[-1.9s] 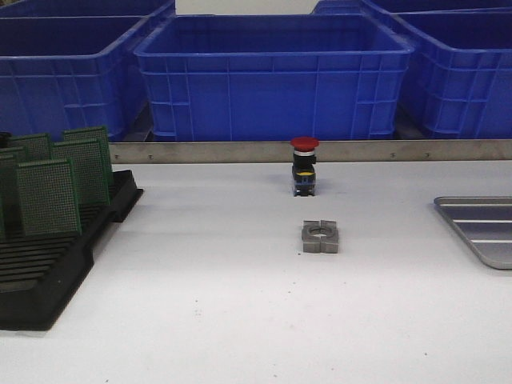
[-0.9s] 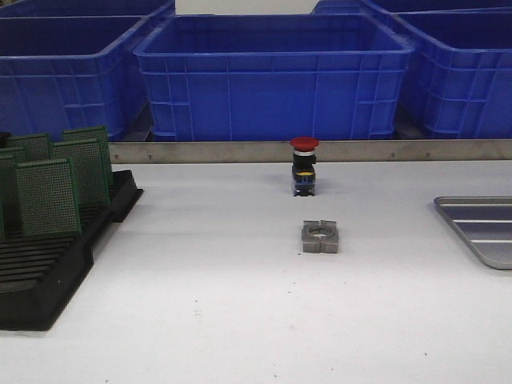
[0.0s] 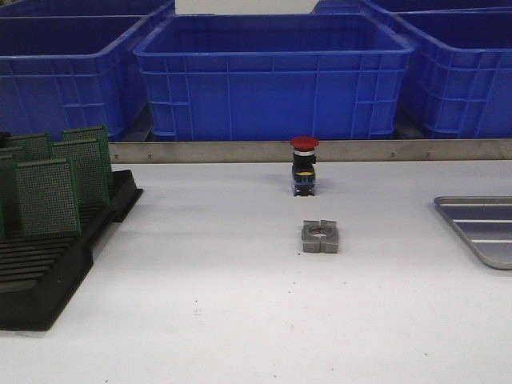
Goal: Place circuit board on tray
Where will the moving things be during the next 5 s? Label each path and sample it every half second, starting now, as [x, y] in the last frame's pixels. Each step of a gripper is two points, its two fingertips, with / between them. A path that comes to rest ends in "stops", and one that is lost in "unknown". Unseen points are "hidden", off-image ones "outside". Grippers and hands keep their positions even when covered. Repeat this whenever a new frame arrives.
green perforated circuit board: [49, 198] [49, 198] [49, 198] [49, 198] [49, 198] [49, 198] [105, 149] [162, 100] [195, 82] [213, 84] [226, 85]
robot's left gripper: outside outside outside [16, 83]/outside [35, 146]/[15, 164] [40, 184]/[26, 196] [47, 162]/[47, 162] [109, 72]/[109, 72] [209, 80]/[208, 81] stops

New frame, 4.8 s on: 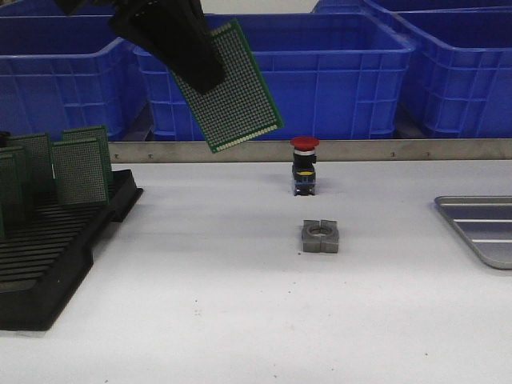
green perforated circuit board: [224, 86] [228, 83] [230, 82] [230, 82] [272, 79] [342, 73] [412, 68] [482, 136] [507, 197] [503, 213] [499, 226]
robot's left gripper: [210, 80]/[209, 80] [213, 77]/[213, 78] [214, 77]/[214, 77] [214, 77]/[214, 77] [214, 77]/[214, 77] [222, 69]/[206, 85] [224, 67]/[203, 88] stops
robot's right gripper: outside outside [436, 3]/[447, 12] [304, 68]/[317, 70] [252, 108]/[258, 108] [252, 108]/[253, 108] [375, 84]/[376, 84] outside outside [504, 199]/outside [508, 177]/outside

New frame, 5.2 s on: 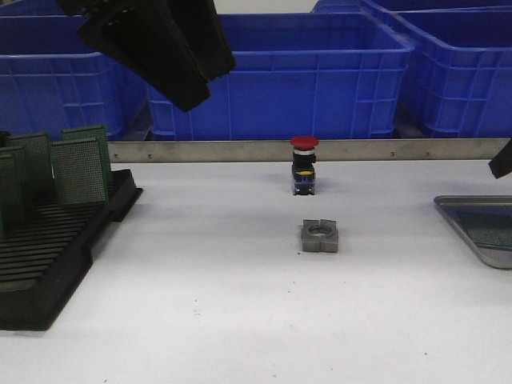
green perforated circuit board: [80, 173] [80, 173] [80, 173] [80, 173] [77, 174] [81, 147] [133, 65] [247, 60] [255, 64] stops
robot's left gripper: [217, 69]/[195, 91] [89, 68]/[72, 91] [69, 119]/[55, 143] [70, 147]/[56, 172] [67, 167]/[61, 178] [58, 160]/[58, 160] [117, 47]/[117, 48] [225, 71]/[225, 72] [236, 77]/[236, 77] stops
robot's right gripper: [510, 168]/outside [510, 168]/outside [510, 168]/outside [510, 168]/outside [509, 167]/outside [509, 167]/outside [508, 162]/outside [478, 134]/[507, 162] [400, 36]/[403, 52] [325, 33]/[331, 46] [287, 83]/[297, 91]

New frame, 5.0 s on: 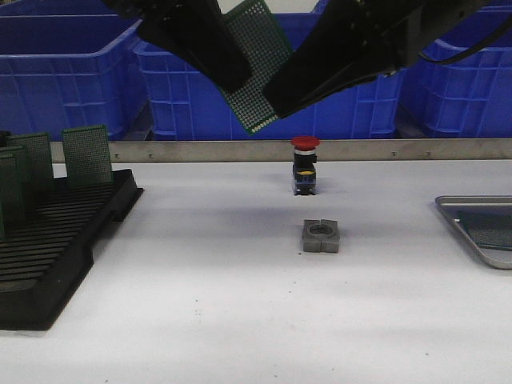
green perforated circuit board: [255, 64] [254, 66] [254, 67] [411, 64] [506, 107] [505, 189] [497, 220] [491, 233] stops
robot's left gripper: [236, 78]/[236, 79] [235, 79]/[235, 79] [240, 73]/[230, 85] [241, 72]/[229, 87] [241, 72]/[229, 87] [241, 72]/[229, 87] [241, 72]/[229, 87] [241, 72]/[229, 87] [241, 49]/[245, 56] outside outside
robot's right gripper: [287, 83]/[297, 91] [282, 88]/[283, 88] [281, 87]/[281, 87] [415, 51]/[415, 51] outside outside [508, 202]/outside [508, 184]/outside outside [473, 41]/outside outside

